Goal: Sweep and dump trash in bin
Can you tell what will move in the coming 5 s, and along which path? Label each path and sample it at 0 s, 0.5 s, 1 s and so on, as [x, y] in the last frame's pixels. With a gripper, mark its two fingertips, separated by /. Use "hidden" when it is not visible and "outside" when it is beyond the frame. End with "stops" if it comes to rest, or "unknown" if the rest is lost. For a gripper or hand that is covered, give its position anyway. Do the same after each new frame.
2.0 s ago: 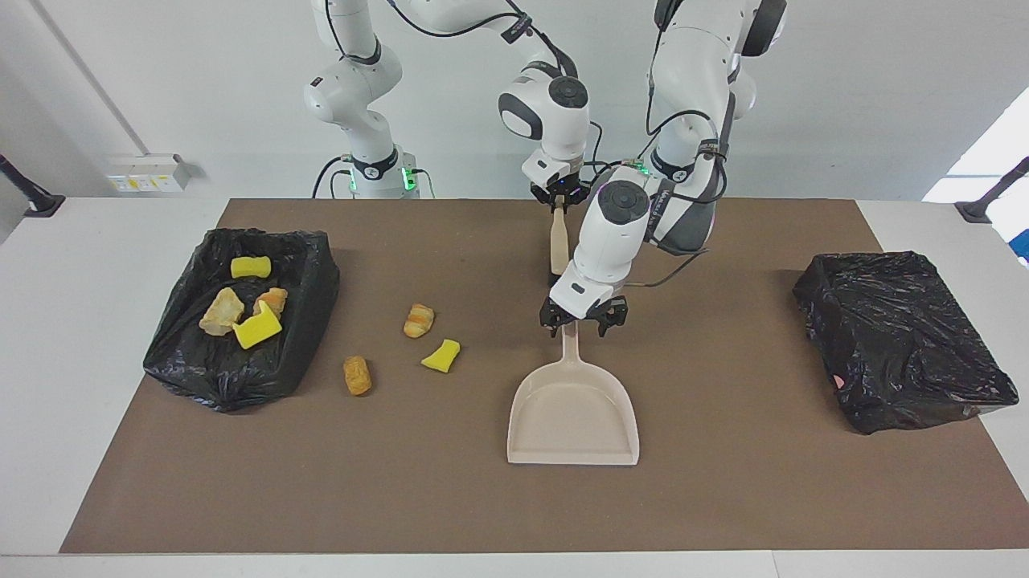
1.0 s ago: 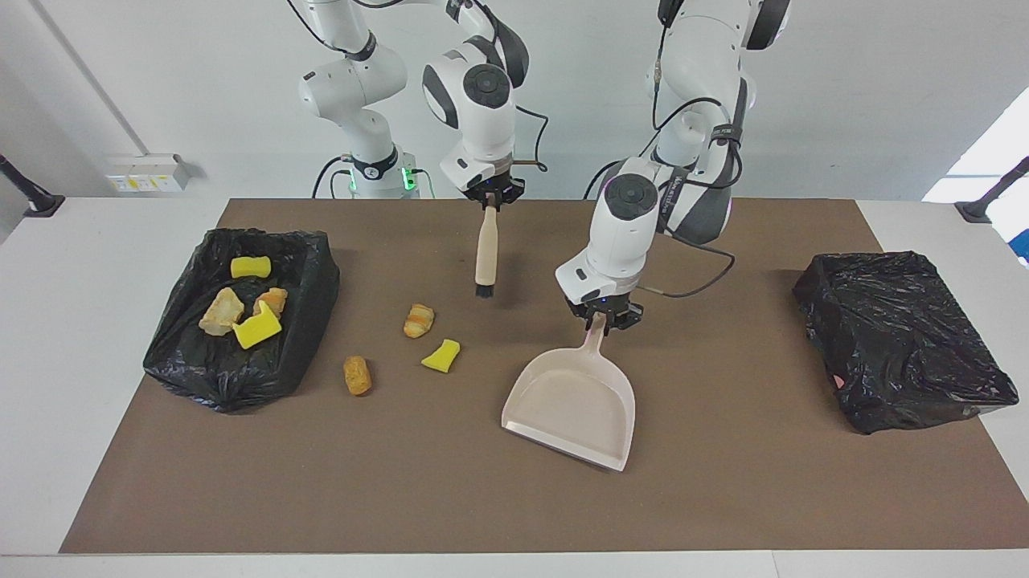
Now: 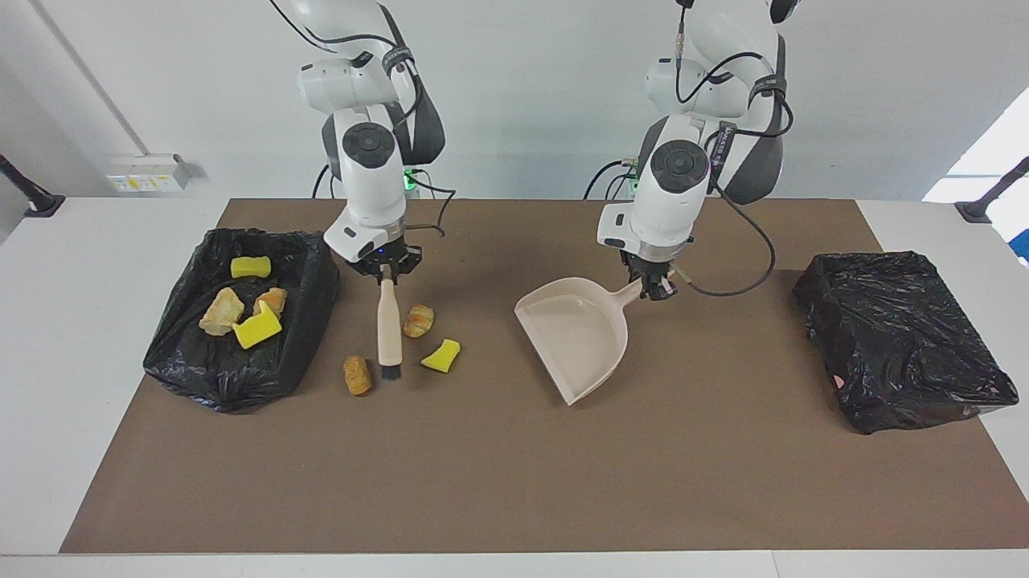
beige hand brush: [389, 323] [359, 349] [364, 363] [440, 342] [523, 315] [492, 296] [425, 295] [394, 294] [450, 295] [505, 291] [539, 289]
brown bread roll: [357, 376] [358, 375] [382, 368] [457, 344] [550, 321] [578, 304] [580, 302] [580, 302] [581, 303] [587, 308] [591, 313]
small golden croissant: [418, 321] [418, 321] [418, 321] [418, 321] [418, 321] [418, 321] [418, 321] [425, 320] [470, 317] [529, 323] [567, 327]
yellow sponge piece: [441, 355] [441, 355] [441, 355] [490, 347] [569, 344] [586, 340] stops
robot's right gripper: [343, 297]/[356, 297] [324, 323]/[337, 322] [394, 311]/[406, 309] [457, 291]/[468, 288] [517, 272]/[527, 268] [491, 251]/[502, 247] [411, 262]/[423, 262] [395, 257]/[406, 258] [446, 259]/[457, 258] [512, 255]/[523, 253] [519, 244]/[530, 241]

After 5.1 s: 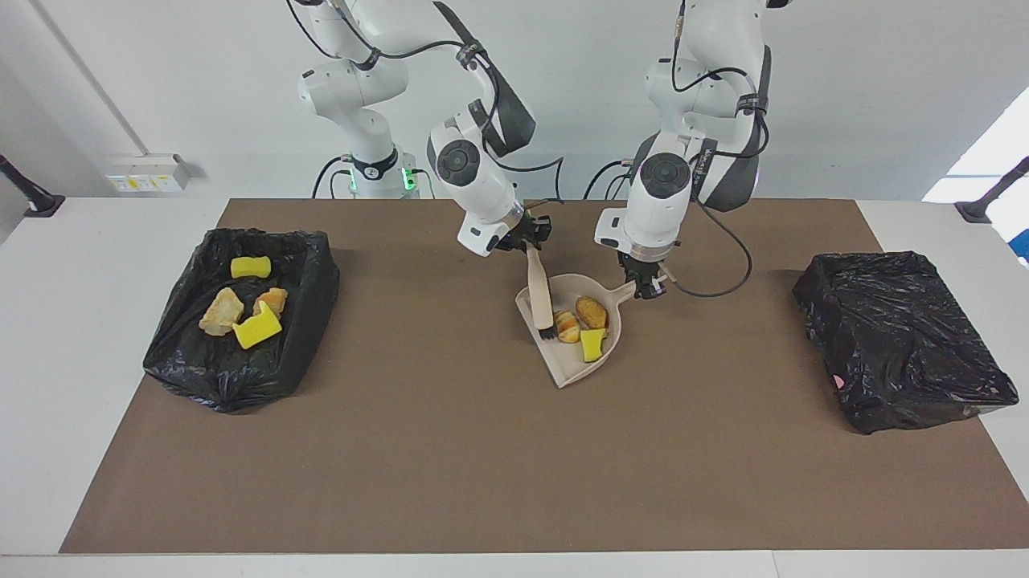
beige dustpan: [571, 324] [624, 348] [685, 340] [815, 306] [906, 271] [956, 278] [978, 286] [986, 289] [988, 287] [982, 267] [970, 256]
beige hand brush: [539, 289] [520, 247] [543, 230] [559, 238] stops
brown bread roll: [592, 313] [640, 331] [695, 321] [812, 285] [900, 252] [926, 272] [896, 293] [874, 305] stops
small golden croissant: [568, 328] [616, 351] [675, 345] [800, 313] [888, 279] [904, 299] [890, 331] [876, 349] stops
yellow sponge piece: [593, 344] [653, 364] [715, 355] [845, 319] [937, 283] [980, 297] [996, 308] [986, 310] [974, 309] [946, 301] [925, 313]
robot's left gripper: [634, 286]/[643, 297] [679, 290]/[692, 299] [773, 253]/[790, 260] [872, 217]/[889, 222] [957, 187]/[977, 193] [1027, 208]/outside outside outside outside outside outside
robot's right gripper: [509, 239]/[520, 236] [512, 204]/[523, 202] [544, 199]/[554, 199] [549, 207]/[569, 206] [515, 184]/[557, 182] [445, 184]/[494, 174] [349, 196]/[403, 184] [267, 203]/[327, 200] [239, 192]/[298, 192] stops

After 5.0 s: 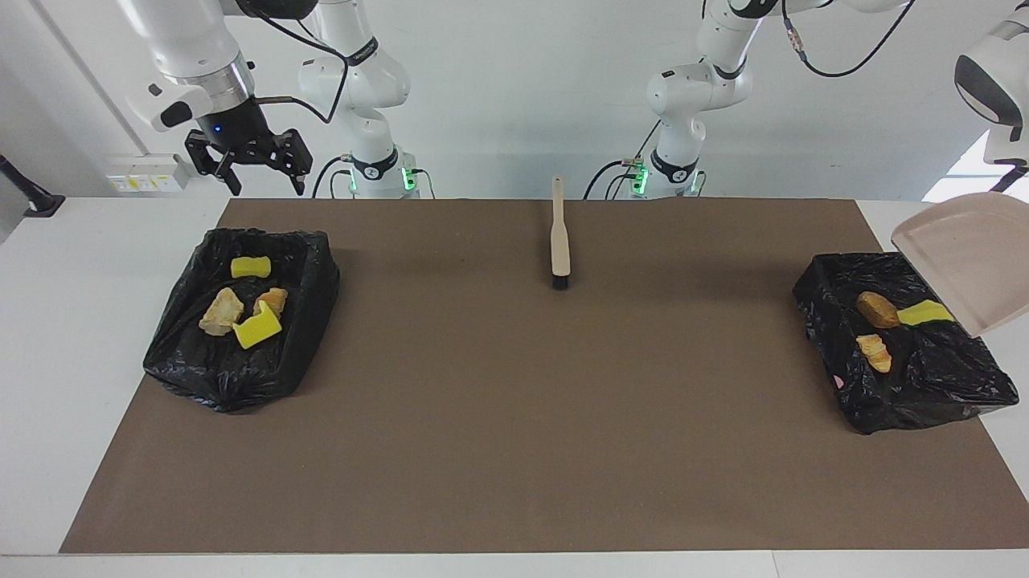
beige dustpan: [970, 255] [943, 258] [828, 286] [742, 309] [603, 376] [586, 397] [568, 398] stops
yellow sponge piece: [924, 313] [923, 336] stops
robot's left gripper: outside [1012, 178]/outside [837, 202]/[858, 207] [659, 253]/[677, 256] [583, 308]/[599, 309] [572, 325]/[587, 325] [555, 329]/[570, 330] [552, 329]/[587, 331] [620, 314]/[666, 311] [711, 269]/[757, 264] [767, 221]/[819, 223]

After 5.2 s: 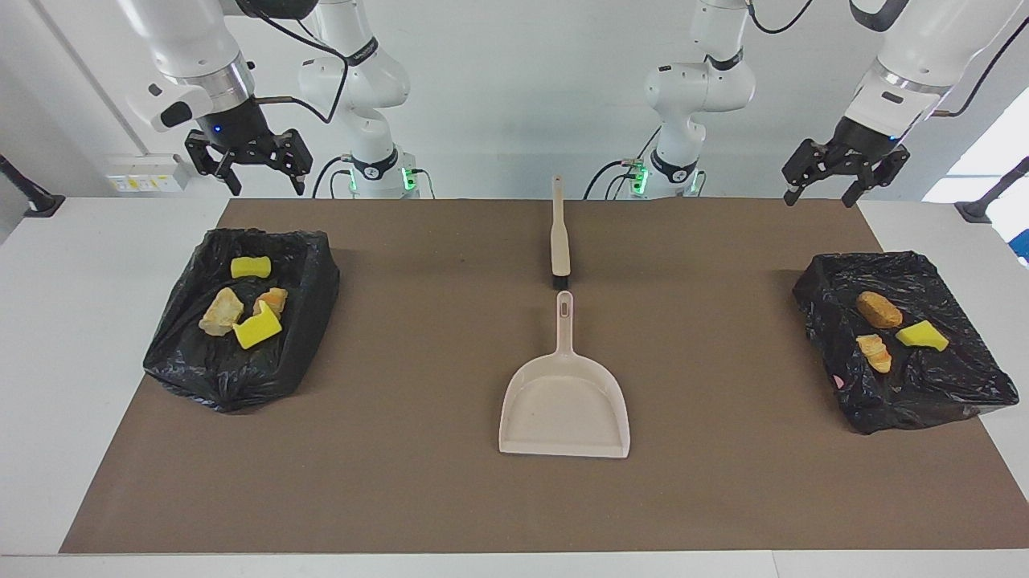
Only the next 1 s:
robot's left gripper: [791, 203]/[844, 204] [799, 199]/[854, 199] [800, 178]/[857, 180]

